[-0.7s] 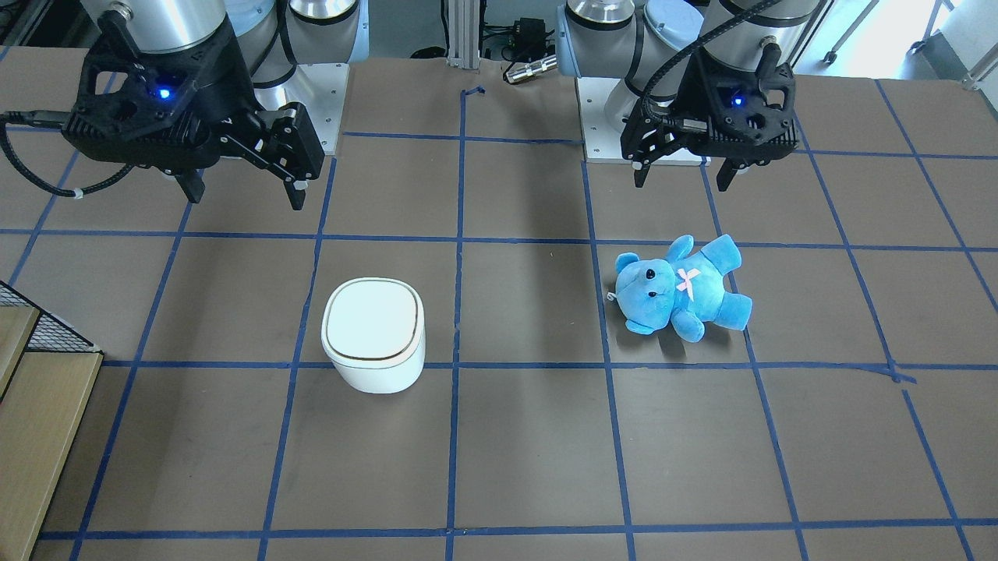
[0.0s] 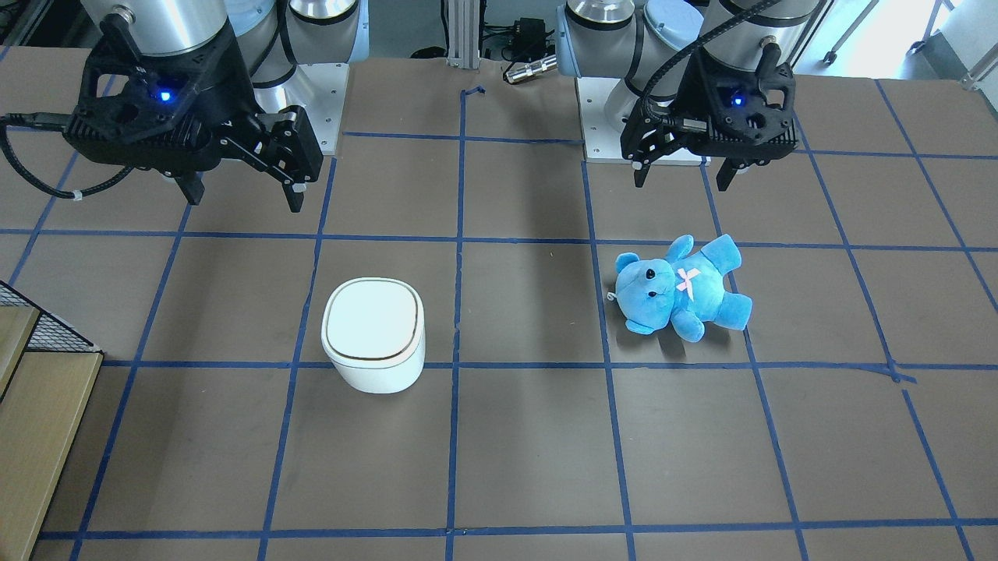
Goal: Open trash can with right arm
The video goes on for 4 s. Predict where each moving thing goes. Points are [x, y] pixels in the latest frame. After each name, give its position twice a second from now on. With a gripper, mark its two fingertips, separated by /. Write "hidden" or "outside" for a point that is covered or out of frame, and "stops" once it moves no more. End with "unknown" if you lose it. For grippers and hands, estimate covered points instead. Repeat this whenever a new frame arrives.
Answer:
white trash can lid: [373, 316] [373, 316] [373, 316] [373, 316] [373, 316] [373, 316] [382, 312] [386, 308] [388, 304]
robot's right gripper: [292, 206]/[203, 197] [296, 216]/[239, 210] [340, 265]/[340, 265] [359, 306]/[359, 306] [362, 315]/[362, 315] [365, 316]/[365, 316] [363, 308]/[359, 308] [355, 262]/[307, 257] [330, 216]/[240, 206]

